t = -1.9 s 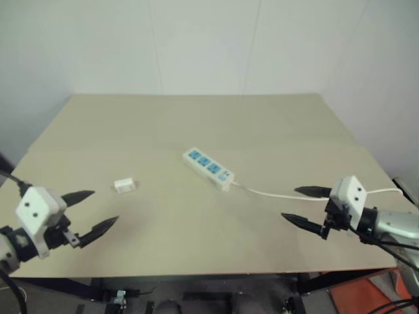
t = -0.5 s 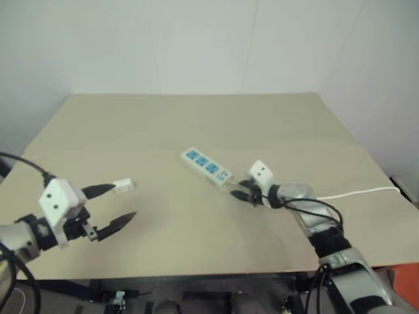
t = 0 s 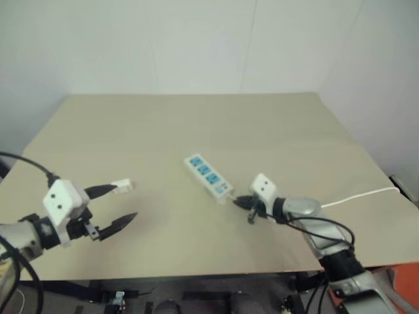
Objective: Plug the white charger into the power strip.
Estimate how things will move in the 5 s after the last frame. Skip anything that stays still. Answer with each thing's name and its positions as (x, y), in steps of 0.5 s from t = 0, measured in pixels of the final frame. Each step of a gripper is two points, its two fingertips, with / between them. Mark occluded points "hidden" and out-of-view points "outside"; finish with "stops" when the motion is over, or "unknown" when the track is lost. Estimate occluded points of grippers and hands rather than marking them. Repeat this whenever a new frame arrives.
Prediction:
white power strip with blue sockets: (208, 178) (202, 189) (202, 189) (202, 189) (200, 189) (197, 189) (202, 194) (199, 208) (196, 219) stops
left gripper: (118, 186)/(138, 213) (124, 186)/(142, 213) (123, 186)/(141, 213) (123, 186)/(141, 213) (123, 186)/(141, 213) (123, 184)/(141, 212) (121, 165)/(133, 195) (126, 153)/(133, 179) (121, 167)/(123, 189) (122, 173)/(124, 193) (124, 176)/(128, 194)
right gripper: (235, 198)/(232, 202) (237, 205)/(229, 218) (226, 186)/(208, 201) (223, 189)/(204, 202) (218, 187)/(199, 202) (215, 187)/(198, 201) (221, 187)/(211, 207) (217, 195)/(213, 220) (213, 204)/(210, 229) stops

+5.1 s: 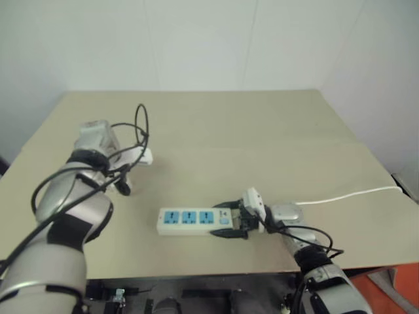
white charger: (120, 185) (120, 185) (139, 160) (173, 123) (182, 137) (190, 151) (196, 161) (198, 173) (200, 186) (202, 197) (206, 205)
left gripper: (124, 177)/(128, 195) (128, 180)/(130, 191) (147, 152)/(150, 162) (178, 111)/(182, 118) (187, 124)/(191, 133) (197, 137)/(200, 147) (203, 148)/(206, 158) (205, 160)/(207, 171) (207, 173)/(209, 184) (210, 185)/(211, 196) (213, 194)/(215, 204)

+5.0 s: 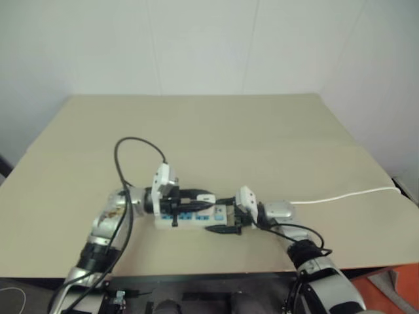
white charger: (206, 205) (204, 207) (203, 208) (203, 210) (203, 212) (202, 213) (202, 214) (203, 214) stops
left gripper: (213, 194)/(215, 204) (210, 196)/(212, 206) (209, 197)/(211, 208) (211, 200)/(213, 210) (210, 202)/(211, 213) (208, 202)/(209, 219) (206, 202)/(206, 226) (195, 186)/(197, 212) (175, 158)/(179, 186) (142, 164)/(149, 192) (111, 184)/(120, 214)
right gripper: (209, 203)/(205, 228) (209, 203)/(205, 228) (209, 203)/(205, 228) (209, 203)/(205, 228) (209, 204)/(204, 229) (209, 204)/(205, 229) (209, 205)/(205, 230) (210, 205)/(205, 231) (218, 205)/(215, 233) (256, 198)/(253, 223) (297, 188)/(292, 215)

